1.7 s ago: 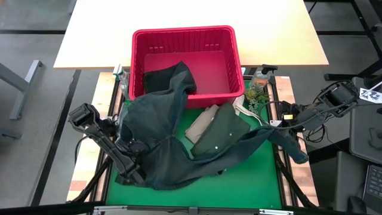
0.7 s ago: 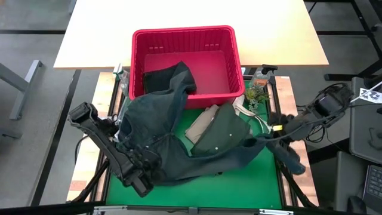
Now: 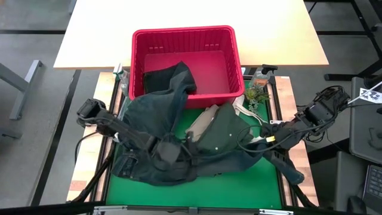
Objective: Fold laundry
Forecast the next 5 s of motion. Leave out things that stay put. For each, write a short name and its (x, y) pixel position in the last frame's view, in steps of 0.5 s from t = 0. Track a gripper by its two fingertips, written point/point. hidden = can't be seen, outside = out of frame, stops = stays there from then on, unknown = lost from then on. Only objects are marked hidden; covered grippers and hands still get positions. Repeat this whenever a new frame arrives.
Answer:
left gripper: (198, 167)/(201, 153) (213, 163)/(216, 150) (229, 158)/(231, 147) (242, 154)/(243, 144) (242, 150)/(243, 145) (239, 144)/(239, 141) (229, 140)/(229, 137) (223, 136)/(225, 133) stops
right gripper: (258, 146)/(257, 143) (257, 145)/(256, 142) (255, 143)/(254, 140) (253, 142)/(252, 139) (252, 141)/(251, 136) (251, 142)/(249, 132) (247, 146)/(244, 134) (246, 152)/(243, 140) (245, 166)/(249, 155) (241, 171)/(252, 165) (240, 168)/(252, 164)

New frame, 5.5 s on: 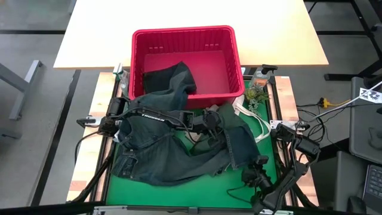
right gripper: (239, 165)/(251, 159) (238, 164)/(250, 157) (238, 163)/(248, 156) (238, 164)/(244, 159) (235, 167)/(239, 163) (232, 172)/(234, 169) (230, 173)/(232, 170) (228, 172)/(230, 170) (226, 172)/(231, 168) (226, 169)/(234, 164) (231, 163)/(240, 159)

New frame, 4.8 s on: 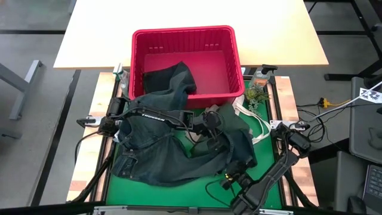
dark blue jeans: (169, 136) (170, 136) (170, 137) (173, 137) (174, 138) (176, 140) (178, 140) (180, 139) (181, 139) (182, 138) (182, 135)
left gripper: (224, 136)/(225, 133) (224, 136)/(225, 133) (221, 140)/(224, 131) (215, 148)/(220, 136) (209, 158)/(213, 146) (202, 169)/(207, 157) (204, 166)/(209, 153) (212, 150)/(215, 137) (218, 143)/(221, 129) (223, 146)/(226, 132) (227, 164)/(229, 150)
right gripper: (226, 164)/(236, 158) (239, 162)/(245, 159) (252, 160)/(254, 157) (267, 149)/(268, 146) (285, 162)/(285, 159) (302, 175)/(302, 172) (290, 166)/(290, 163) (282, 159)/(282, 156) (283, 156)/(283, 153) (281, 150)/(282, 147) (273, 131)/(274, 128)

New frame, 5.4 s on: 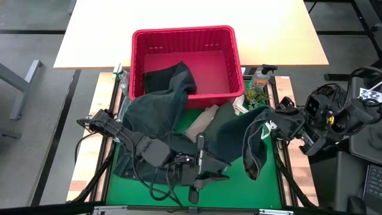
dark blue jeans: (181, 133) (180, 131) (178, 130) (175, 129) (174, 128) (173, 129) (172, 130) (171, 131) (171, 134) (172, 136) (170, 137)
left gripper: (230, 177)/(232, 165) (235, 177)/(236, 165) (240, 169)/(240, 159) (240, 158)/(240, 151) (239, 149)/(239, 146) (226, 148)/(226, 145) (213, 148)/(213, 144) (201, 147)/(200, 143) (198, 156)/(198, 153) (196, 165)/(196, 162) (183, 172)/(183, 169)
right gripper: (267, 115)/(268, 112) (265, 112)/(266, 109) (261, 108)/(263, 105) (258, 106)/(260, 103) (256, 106)/(258, 103) (263, 111)/(264, 108) (270, 116)/(270, 113) (276, 122)/(276, 119) (271, 133)/(271, 130) (266, 144)/(266, 141) (243, 150)/(243, 147)

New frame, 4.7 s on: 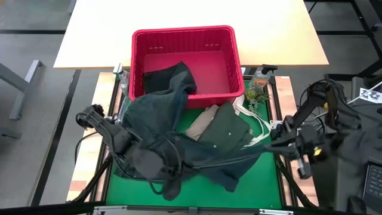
left gripper: (195, 169)/(195, 166) (175, 174)/(174, 172) (162, 180)/(160, 177) (165, 179)/(163, 177) (168, 177)/(165, 175) (170, 177)/(161, 173) (169, 180)/(160, 174) (180, 180)/(174, 172) (195, 180)/(199, 169) (198, 179)/(204, 168) (199, 176)/(204, 167)
right gripper: (264, 149)/(264, 146) (229, 151)/(228, 148) (199, 150)/(198, 148) (191, 151)/(190, 148) (189, 151)/(188, 148) (191, 152)/(187, 142) (198, 150)/(193, 139) (226, 165)/(220, 153) (242, 173)/(236, 161) (235, 174)/(229, 163) (233, 173)/(230, 168)

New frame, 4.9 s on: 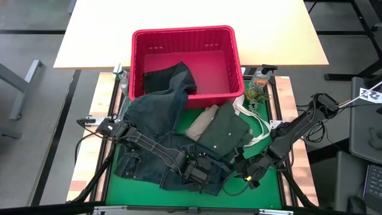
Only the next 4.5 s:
dark blue jeans: (166, 139) (168, 139) (172, 140) (173, 140) (174, 140) (180, 140) (184, 140) (185, 138) stops
left gripper: (199, 177)/(205, 167) (201, 172)/(204, 166) (204, 162)/(206, 159) (203, 159)/(205, 156) (202, 158)/(204, 155) (200, 156)/(202, 153) (202, 151)/(204, 148) (206, 146)/(208, 143) (208, 143)/(209, 140) (208, 143)/(209, 140)
right gripper: (232, 173)/(229, 167) (235, 173)/(233, 170) (240, 170)/(238, 167) (241, 169)/(239, 166) (243, 170)/(241, 167) (249, 170)/(247, 167) (254, 166)/(252, 163) (254, 161)/(253, 158) (252, 155)/(251, 152) (252, 154)/(251, 150)

